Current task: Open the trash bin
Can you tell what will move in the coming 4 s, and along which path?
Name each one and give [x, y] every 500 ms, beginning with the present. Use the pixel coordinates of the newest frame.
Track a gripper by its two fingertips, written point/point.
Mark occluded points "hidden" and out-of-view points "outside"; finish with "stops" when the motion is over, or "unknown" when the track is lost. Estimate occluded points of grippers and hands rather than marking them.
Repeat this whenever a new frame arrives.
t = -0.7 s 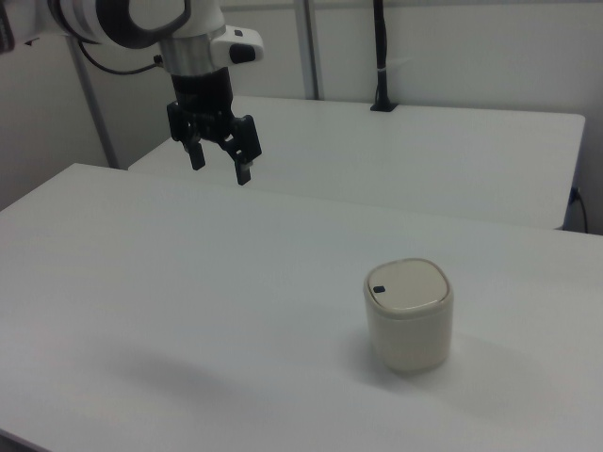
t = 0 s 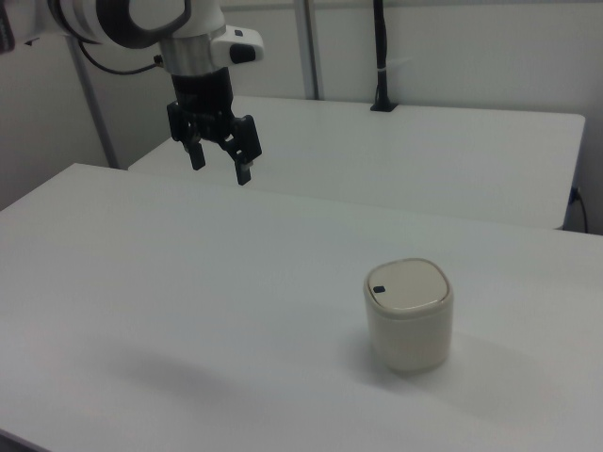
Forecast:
cream trash bin lid: [412, 283] [412, 283] [412, 283] [412, 283] [412, 283] [412, 283] [411, 282] [414, 277] [431, 260]
gripper: [244, 182]/[202, 169] [248, 184]/[206, 170] [256, 191]/[223, 179] [290, 195]/[286, 193] [357, 234]/[357, 234] [394, 271]/[394, 271] [400, 292]/[400, 291] [385, 265]/[384, 264] [265, 194]/[253, 188]

